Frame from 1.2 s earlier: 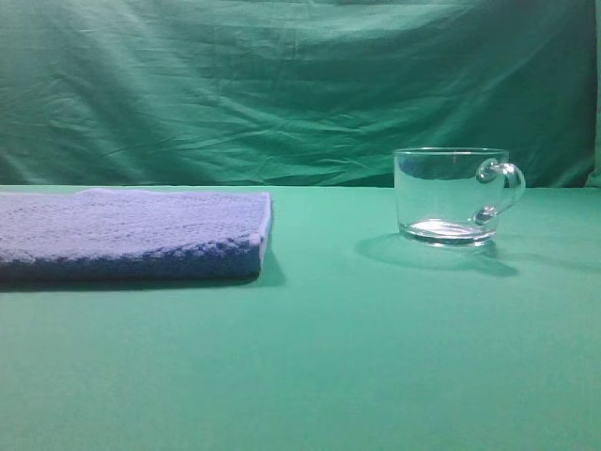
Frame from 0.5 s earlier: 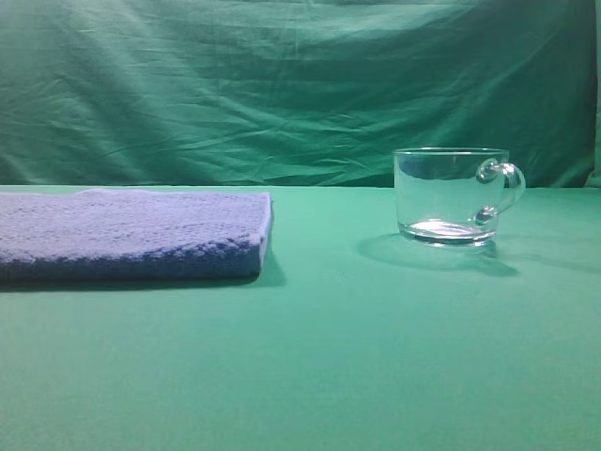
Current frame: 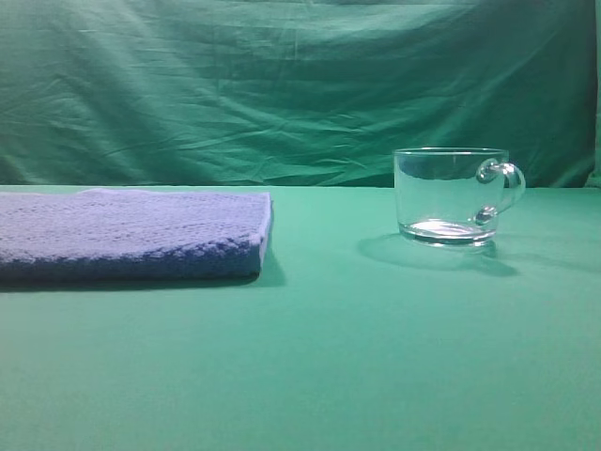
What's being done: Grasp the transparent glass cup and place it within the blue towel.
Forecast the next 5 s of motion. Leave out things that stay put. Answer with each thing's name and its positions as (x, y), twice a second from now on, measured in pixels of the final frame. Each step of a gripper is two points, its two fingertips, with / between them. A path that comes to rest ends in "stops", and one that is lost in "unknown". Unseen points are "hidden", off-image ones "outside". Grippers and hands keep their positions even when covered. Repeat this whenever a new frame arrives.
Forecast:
transparent glass cup: (456, 195) (456, 195) (456, 195) (456, 195) (456, 195) (456, 195) (453, 194) (320, 89) (227, 98) (154, 142) (100, 176)
black robot gripper: outside outside outside outside outside (478, 173)/(556, 174) (486, 215)/(521, 213) (353, 113)/(372, 114) (258, 97)/(289, 99) (186, 113)/(231, 114) (131, 125)/(187, 126)

